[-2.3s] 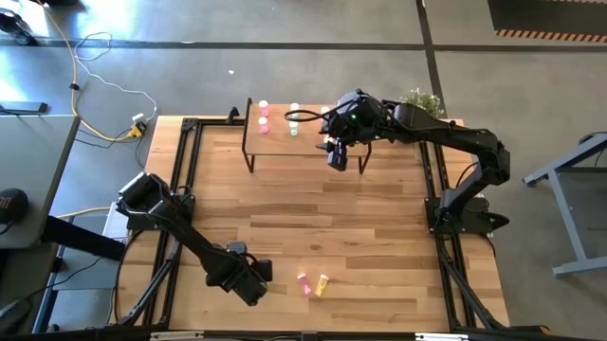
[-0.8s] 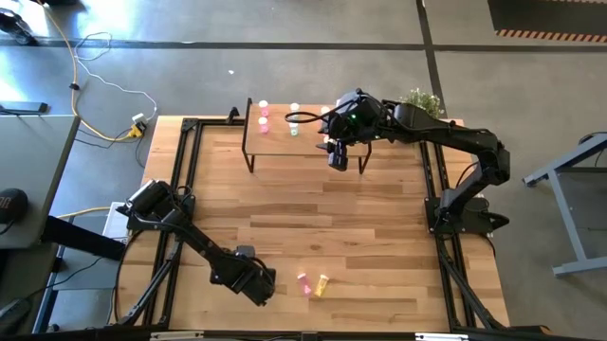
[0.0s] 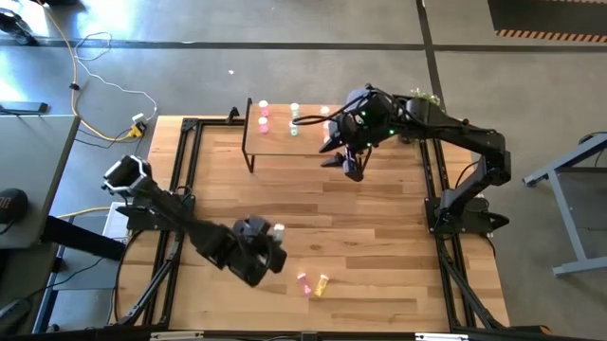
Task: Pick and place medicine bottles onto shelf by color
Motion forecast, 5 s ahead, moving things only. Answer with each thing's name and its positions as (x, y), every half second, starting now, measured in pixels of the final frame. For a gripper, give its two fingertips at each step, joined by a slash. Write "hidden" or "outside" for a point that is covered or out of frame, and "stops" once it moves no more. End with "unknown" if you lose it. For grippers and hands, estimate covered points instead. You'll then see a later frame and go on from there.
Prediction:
green bottle with white cap: (278, 233) (291, 185) (305, 155) (310, 138) (312, 134) (312, 133) (313, 128) (313, 122) (315, 112) (313, 105) (305, 119)
robot's left gripper: (276, 238)/(281, 241) (293, 188)/(297, 193) (307, 157)/(310, 163) (314, 140)/(317, 146) (316, 136)/(318, 143) (316, 135)/(319, 141) (316, 132)/(318, 139) (315, 129)/(319, 140) (297, 121)/(305, 136) (270, 110)/(278, 125) (255, 101)/(263, 116)
robot's right gripper: (322, 165)/(320, 153) (312, 161)/(309, 148) (314, 148)/(310, 135) (313, 139)/(310, 127) (311, 136)/(309, 126) (310, 136)/(309, 129) (309, 136)/(308, 129) (309, 132)/(309, 126) (312, 114)/(312, 108) (311, 102)/(314, 97) (294, 123)/(297, 118)

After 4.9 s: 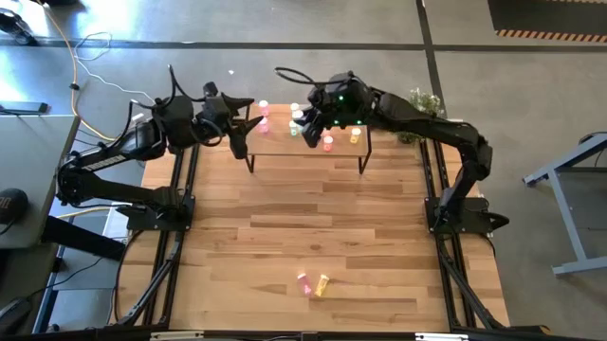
green bottle with white cap: (299, 120) (322, 116) (342, 120) (332, 129) (304, 136) (293, 138) (294, 141) (292, 147) stops
robot's right gripper: (295, 120)/(299, 115) (308, 123)/(311, 117) (342, 125)/(345, 120) (335, 129)/(337, 124) (297, 139)/(299, 134) (288, 137)/(292, 133) (289, 140)/(294, 136) (287, 145)/(292, 142) (288, 143)/(293, 140) stops

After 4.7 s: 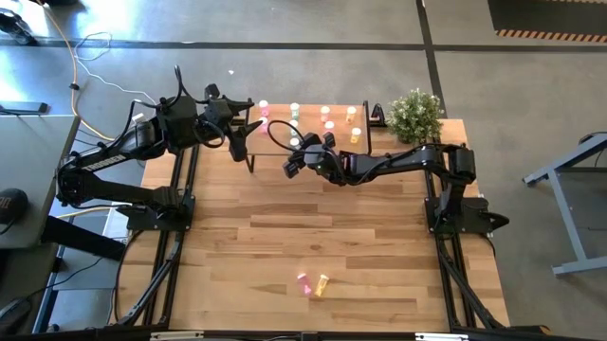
robot's right gripper: (290, 145)/(296, 141) (289, 145)/(298, 140) (291, 147)/(299, 142) (292, 150)/(300, 145) (293, 148)/(300, 144) (292, 148)/(299, 144) (293, 149)/(299, 145) (296, 152)/(303, 148) (291, 162)/(297, 156) (292, 158)/(297, 152) (290, 153)/(295, 148)

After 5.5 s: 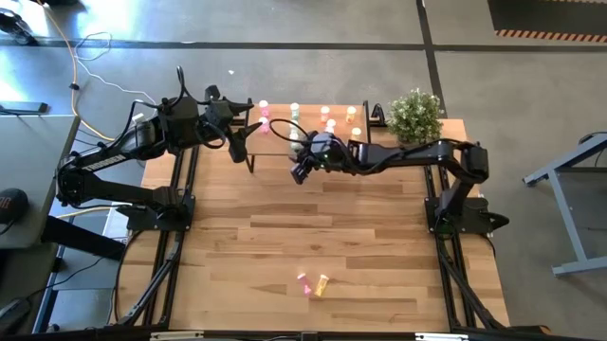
robot's left gripper: (255, 107)/(262, 122) (253, 112)/(261, 127) (253, 112)/(260, 128) (254, 114)/(261, 129) (252, 109)/(259, 125) (245, 100)/(254, 113) stops
robot's right gripper: (289, 157)/(294, 151) (302, 188)/(308, 185) (308, 202)/(313, 199) (324, 142)/(330, 140) (332, 95)/(337, 91) (349, 79)/(356, 75) (328, 109)/(334, 106) (322, 97)/(331, 95) (328, 114)/(338, 113) (327, 127)/(338, 127) (327, 130)/(338, 130)

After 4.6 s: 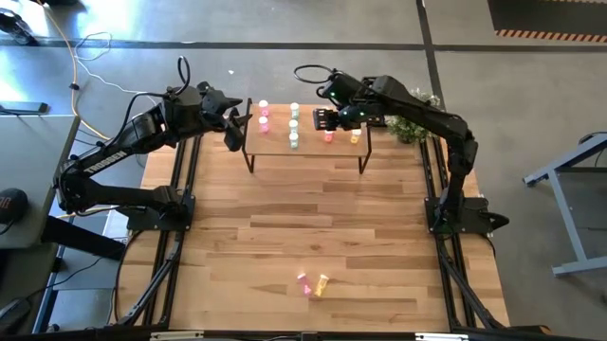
robot's right gripper: (327, 127)/(338, 127) (326, 132)/(337, 131) (325, 135)/(336, 135) (324, 132)/(335, 131) (326, 132)/(333, 132) (326, 140)/(333, 139) (326, 140)/(334, 139) (326, 139)/(336, 138) (320, 127)/(330, 125) (310, 166)/(321, 164) (313, 204)/(323, 200)

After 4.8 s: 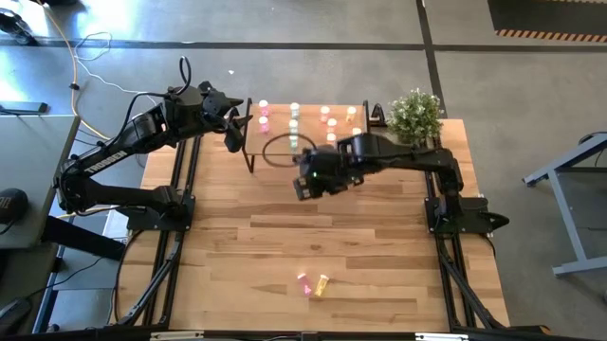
pink bottle with white cap: (304, 283) (304, 283) (304, 283) hidden hidden hidden hidden hidden hidden hidden (249, 228)
robot's left gripper: (244, 102)/(252, 116) (243, 115)/(251, 127) (234, 143)/(242, 153) (232, 144)/(240, 155) (233, 144)/(240, 155) (233, 144)/(240, 155) (233, 143)/(240, 155) (235, 146)/(240, 158) (237, 164)/(237, 178) (237, 185)/(231, 198) (237, 197)/(230, 209)
robot's right gripper: (312, 191)/(323, 189) (315, 224)/(327, 217) (304, 255)/(316, 246) (296, 283)/(307, 273) (301, 289)/(311, 279) (302, 291)/(312, 282) (304, 292)/(313, 284) (303, 291)/(306, 288) (278, 281)/(282, 277) (254, 263)/(258, 259) (252, 237)/(255, 232)

